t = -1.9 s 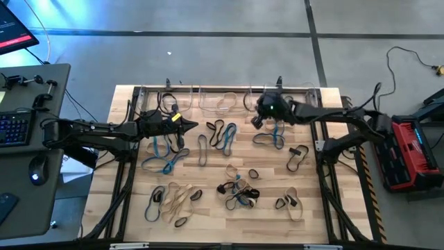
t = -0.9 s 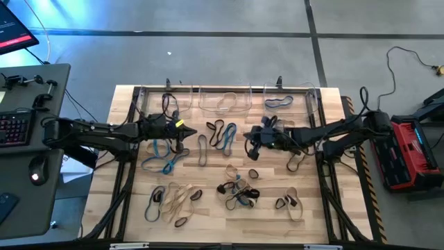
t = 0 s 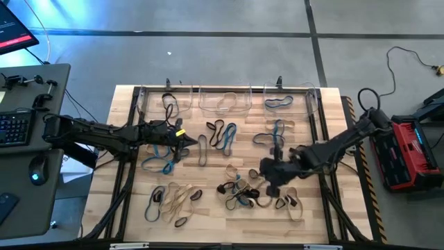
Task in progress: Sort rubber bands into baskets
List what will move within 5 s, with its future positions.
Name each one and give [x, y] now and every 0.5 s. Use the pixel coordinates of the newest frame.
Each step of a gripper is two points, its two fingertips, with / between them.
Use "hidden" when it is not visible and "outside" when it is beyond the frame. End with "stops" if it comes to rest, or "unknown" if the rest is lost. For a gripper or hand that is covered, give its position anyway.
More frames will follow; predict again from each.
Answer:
small black rubber band: [280, 203] [280, 203] [280, 203] hidden hidden hidden hidden hidden hidden [220, 145] [220, 145]
robot's left gripper: [198, 142]/[198, 142] [198, 141]/[198, 141] [199, 140]/[199, 140] [198, 140]/[198, 140] [199, 140]/[199, 140] [199, 140]/[199, 140] [199, 142]/[199, 142] [200, 139]/[200, 143] [200, 136]/[201, 142] [211, 136]/[213, 145] [217, 140]/[219, 149]
robot's right gripper: [260, 176]/[260, 176] [264, 180]/[265, 174] [268, 190]/[269, 182] [278, 200]/[278, 193] [279, 199]/[278, 195] [276, 197]/[276, 197] [265, 177]/[265, 177] [244, 152]/[244, 152] [231, 136]/[231, 136] [224, 136]/[224, 136] [223, 135]/[223, 135]

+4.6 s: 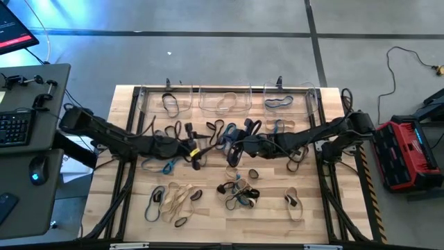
small black rubber band: [220, 145] [220, 144] [219, 142] [214, 134] [210, 127] hidden hidden hidden hidden hidden hidden
robot's left gripper: [213, 137]/[215, 146] [216, 138]/[218, 147] [217, 136]/[219, 145] [218, 140]/[218, 141] [210, 129]/[210, 129] [179, 96]/[179, 96] [172, 91]/[172, 91] [171, 102]/[171, 102] [172, 97]/[174, 99] [172, 95]/[174, 98] [186, 99]/[186, 99]
robot's right gripper: [224, 136]/[224, 136] [223, 135]/[223, 135] [223, 136]/[223, 136] [222, 137]/[222, 137] [224, 141]/[227, 133] [227, 142]/[230, 136] [227, 142]/[230, 136] [227, 142]/[230, 136] stops

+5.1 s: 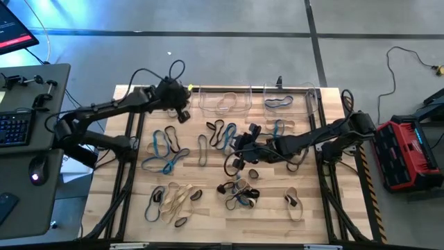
robot's left gripper: [190, 103]/[190, 103] [188, 126]/[188, 126] [178, 157]/[178, 158] [172, 160]/[172, 163] [171, 163]/[170, 167] [166, 161]/[166, 165] [167, 158]/[167, 162] [167, 156]/[167, 161] [167, 159]/[166, 163] stops

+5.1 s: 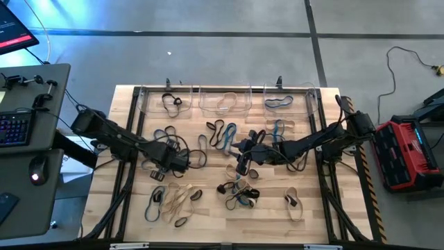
blue rubber band: [160, 165] [160, 165] [164, 165] [166, 165] [175, 162] [189, 159] [211, 146] [221, 146] [225, 146] [227, 147] [236, 139]
gray rubber band: [155, 165] [154, 163] [160, 164] hidden hidden [171, 165] stops
robot's left gripper: [169, 159]/[167, 162] [163, 158]/[163, 158] [166, 156]/[166, 156] [167, 154]/[167, 155] [171, 152]/[171, 152] [194, 148]/[194, 148] [212, 137]/[212, 137] [222, 138]/[222, 138] [227, 141]/[227, 141] [228, 141]/[228, 146] [223, 137]/[224, 145]
robot's right gripper: [229, 151]/[231, 146] [229, 151]/[231, 146] [229, 151]/[231, 146] [229, 151]/[231, 146] [229, 151]/[231, 146] [228, 153]/[230, 147] [224, 153]/[227, 144] [220, 159]/[222, 147] [221, 154]/[222, 152] [223, 153]/[223, 152] [233, 137]/[233, 137]

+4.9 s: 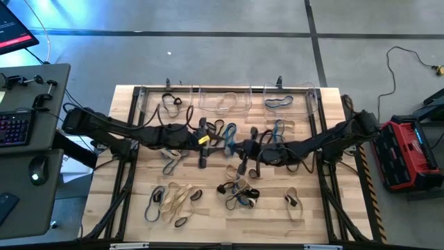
blue rubber band: [230, 147] [254, 118] [275, 107] hidden hidden hidden hidden [290, 101] stops
robot's left gripper: [225, 139]/[225, 147] [219, 136]/[220, 144] [216, 137]/[217, 145] [216, 136]/[217, 143] [216, 133]/[217, 140] [215, 126]/[217, 133] [213, 130]/[214, 137] [212, 129]/[213, 136] [200, 147]/[200, 154] [189, 167]/[187, 174] [183, 175]/[182, 181]
robot's right gripper: [228, 144]/[228, 144] [250, 113]/[250, 113] [274, 91]/[274, 91] [290, 94]/[290, 94] [289, 98]/[292, 98] [286, 97]/[290, 96] [275, 96]/[275, 96] [263, 102]/[263, 102] [253, 106]/[253, 106] [250, 116]/[250, 116] [248, 127]/[248, 127]

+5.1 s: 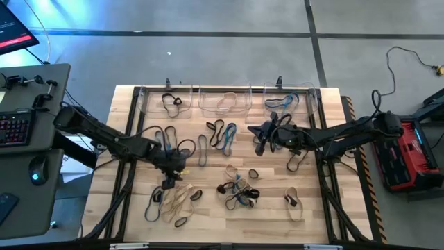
beige rubber band: [182, 197] [182, 197] [182, 197] [182, 197] [182, 197] [183, 196] [183, 193] [189, 176] [201, 142] [213, 115] [222, 95]
robot's left gripper: [183, 173]/[183, 180] [184, 171]/[183, 177] [180, 180]/[178, 186] [185, 182]/[184, 188] [187, 182]/[186, 189] [187, 187]/[187, 189] [190, 183]/[190, 183] [190, 167]/[190, 167] [202, 133]/[202, 133] [216, 101]/[216, 101] [220, 88]/[220, 88]

